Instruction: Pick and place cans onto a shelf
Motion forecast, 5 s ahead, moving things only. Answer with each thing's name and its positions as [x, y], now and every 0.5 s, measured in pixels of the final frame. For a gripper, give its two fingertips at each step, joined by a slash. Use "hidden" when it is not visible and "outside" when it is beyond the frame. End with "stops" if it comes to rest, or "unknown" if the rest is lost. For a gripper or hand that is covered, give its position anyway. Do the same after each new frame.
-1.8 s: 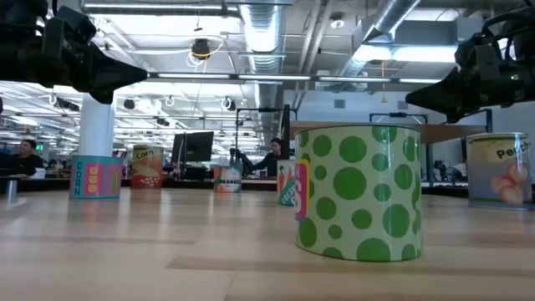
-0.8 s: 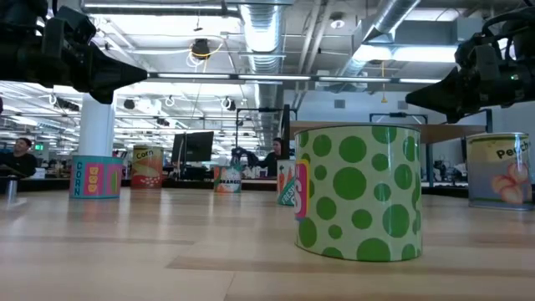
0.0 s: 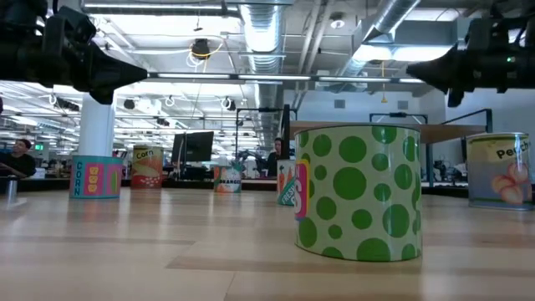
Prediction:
peach can: [499, 171] [499, 171] [499, 171] [499, 171] [499, 171] [499, 171] [485, 165] [456, 144] [392, 83] [401, 96] [412, 104]
robot's right gripper: [407, 66]/[406, 68] [392, 35]/[392, 35] [341, 37]/[341, 37] [441, 103]/[441, 104] [513, 114]/[505, 111] [507, 127]/[497, 124] [497, 142]/[492, 140] [458, 105]/[458, 105] [380, 46]/[380, 46] [402, 77]/[402, 77] [418, 86]/[418, 86]

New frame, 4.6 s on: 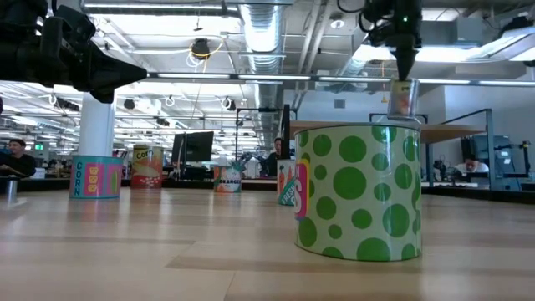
peach can: [403, 100] [415, 105] [421, 110] stops
robot's right gripper: [406, 80]/[406, 80] [420, 90]/[420, 90] [421, 92]/[421, 92] [420, 96]/[420, 96] [420, 96]/[420, 96] [418, 88]/[419, 88] [386, 48]/[386, 49] [359, 41]/[359, 42] [349, 23]/[349, 24] [376, 74]/[376, 75] [516, 57]/[516, 58]

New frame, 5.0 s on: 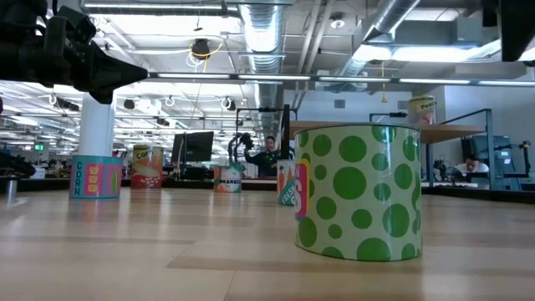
yellow and red corn can: hidden hidden hidden hidden [532, 146] [454, 152] hidden hidden hidden hidden hidden
robot's right gripper: [516, 57]/[516, 58] outside outside outside outside [453, 108]/[452, 108] [373, 122]/[373, 122] [382, 136]/[381, 136] [387, 129]/[381, 126] [382, 137]/[380, 137] [364, 75]/[363, 75]

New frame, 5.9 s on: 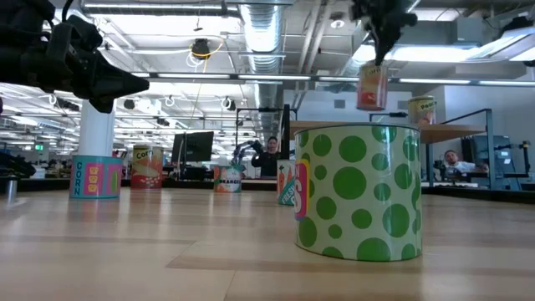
yellow and red corn can: [372, 88] [383, 106] [385, 112] stops
robot's left gripper: [147, 88]/[147, 88] [148, 88]/[148, 88] [148, 88]/[148, 88] [148, 88]/[148, 88] [148, 88]/[148, 88] [149, 87]/[149, 87] [148, 86]/[148, 86] [153, 96]/[153, 96] [156, 101]/[155, 100] [119, 138]/[118, 136] [101, 167]/[100, 168]
robot's right gripper: [381, 66]/[381, 66] [389, 89]/[389, 89] [384, 97]/[384, 97] [386, 97]/[385, 97] [386, 95]/[385, 95] [385, 69]/[384, 68] [364, 53]/[364, 53] [352, 52]/[352, 52] [356, 84]/[356, 85] [355, 97]/[355, 97] [355, 98]/[355, 98]

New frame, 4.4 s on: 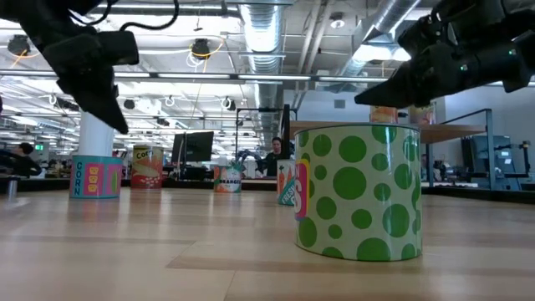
teal and pink corn can: [95, 177] [98, 177] [174, 159] [274, 155] [310, 179] [308, 184] stops
robot's left gripper: [126, 131]/[124, 129] [101, 165]/[100, 167] [161, 127]/[161, 127] [291, 130]/[291, 130] [321, 157]/[321, 157] [324, 113]/[328, 108] [287, 51]/[287, 50] [225, 70]/[225, 70] [218, 91]/[218, 91] [218, 99]/[218, 99] [218, 99]/[218, 99]
robot's right gripper: [355, 97]/[355, 97] [355, 98]/[355, 98] [355, 97]/[355, 97] [355, 96]/[355, 96] [356, 95]/[356, 95] [357, 96]/[356, 97] [353, 98]/[353, 98] [319, 89]/[319, 90] [313, 96]/[310, 99] [316, 102]/[310, 106] [328, 98]/[325, 101]

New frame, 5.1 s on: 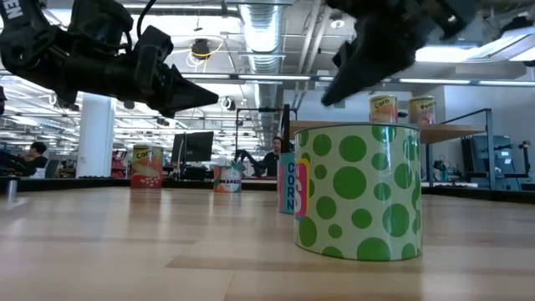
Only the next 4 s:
teal and pink corn can: [308, 184] [301, 184] [316, 163] [335, 138] [350, 118] [351, 120] stops
robot's right gripper: [332, 102]/[326, 106] [332, 165]/[318, 159] [325, 104]/[323, 104] [339, 67]/[339, 67] [343, 110]/[343, 110] [344, 112]/[345, 112] [342, 111]/[345, 111] [345, 69]/[346, 69] [337, 44]/[337, 44]

